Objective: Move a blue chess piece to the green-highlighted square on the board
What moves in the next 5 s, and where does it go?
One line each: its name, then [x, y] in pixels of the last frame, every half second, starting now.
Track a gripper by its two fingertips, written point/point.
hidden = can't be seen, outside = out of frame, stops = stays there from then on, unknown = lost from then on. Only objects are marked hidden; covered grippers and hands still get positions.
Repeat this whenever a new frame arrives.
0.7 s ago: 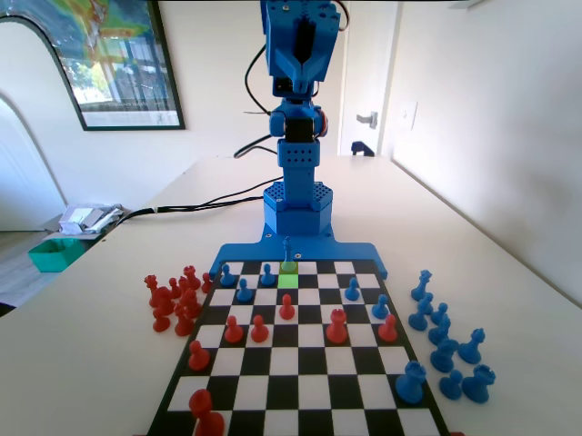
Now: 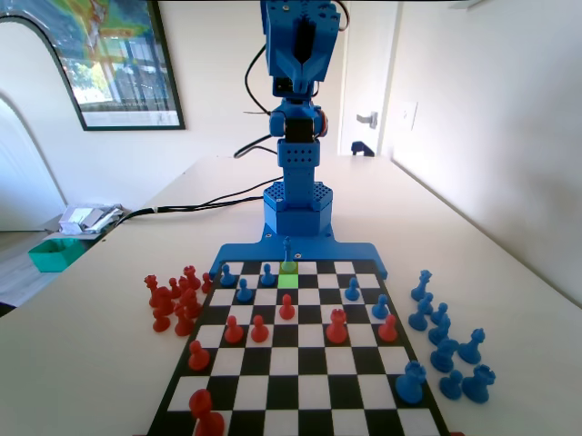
gripper: [293, 112]/[293, 112] [293, 112]/[293, 112] [293, 112]/[293, 112] [300, 99]/[300, 99] [292, 125]/[292, 125] [290, 171]/[291, 170] [276, 225]/[284, 219] [282, 248]/[289, 241] [283, 264]/[290, 256] [286, 268]/[292, 261] [285, 275]/[291, 268]

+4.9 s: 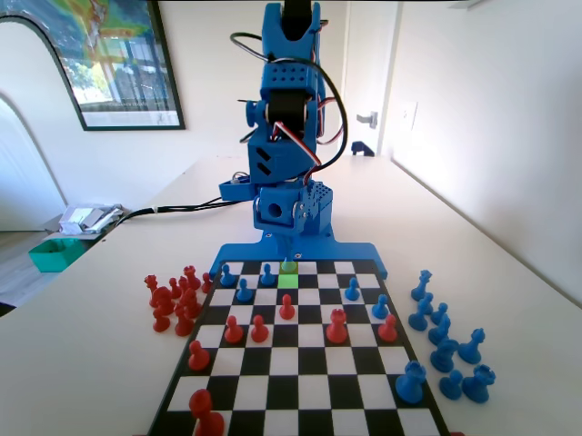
blue chess king: [288, 257] [288, 257] [288, 256] [288, 254] [287, 262] [287, 266] stops
gripper: [285, 273]/[291, 265] [286, 275]/[288, 272] [287, 271]/[289, 268] [285, 275]/[288, 272] [284, 283]/[286, 280] [284, 285]/[287, 282] [284, 285]/[289, 280] [287, 258]/[290, 255] [293, 184]/[293, 184] [294, 127]/[294, 127] [294, 112]/[294, 112]

